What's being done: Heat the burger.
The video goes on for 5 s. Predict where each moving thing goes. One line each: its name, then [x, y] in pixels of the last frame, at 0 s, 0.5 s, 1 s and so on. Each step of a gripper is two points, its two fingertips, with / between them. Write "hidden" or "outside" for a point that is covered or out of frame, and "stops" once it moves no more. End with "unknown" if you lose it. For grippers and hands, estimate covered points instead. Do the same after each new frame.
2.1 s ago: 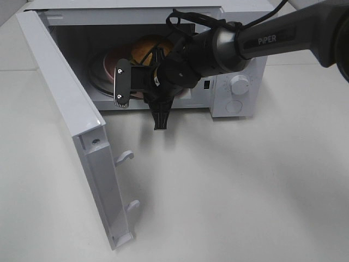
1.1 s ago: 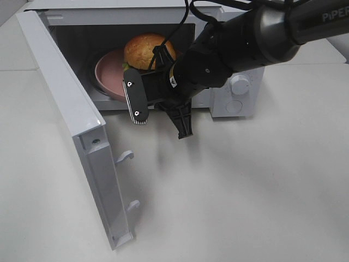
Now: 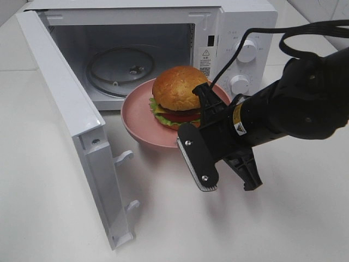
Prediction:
pink plate: [176, 112] [200, 134] [243, 163] [294, 149] [315, 143] [316, 141] stops
burger: [181, 98] [203, 118] [246, 146] [302, 133] [324, 129] stops
right gripper: [200, 124]/[203, 133] [230, 147]/[233, 156] [277, 179]/[281, 187] [324, 162]/[326, 171] [338, 155]/[339, 164] [332, 154]/[331, 164] [325, 152]/[326, 161] [317, 145]/[334, 149] [309, 138]/[342, 136] [303, 132]/[348, 126] outside

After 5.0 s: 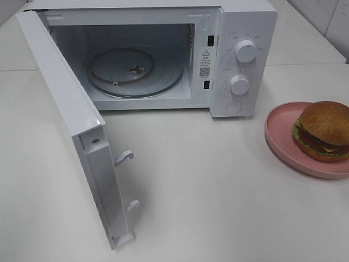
white microwave door: [74, 119] [74, 119] [74, 119] [74, 119] [74, 119] [74, 119] [76, 118] [84, 113] [100, 97] [115, 81] [127, 67]
left gripper: outside outside outside outside outside outside outside [49, 74]/[48, 81] [84, 72]/[85, 77] [120, 69]/[121, 74] [154, 68]/[156, 71]

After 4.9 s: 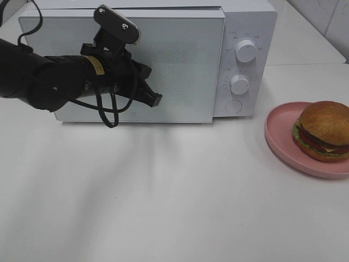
left gripper: [148, 68]/[151, 71] [168, 68]/[171, 72] [163, 55]/[166, 59] [147, 33]/[150, 37] outside outside outside outside outside outside outside

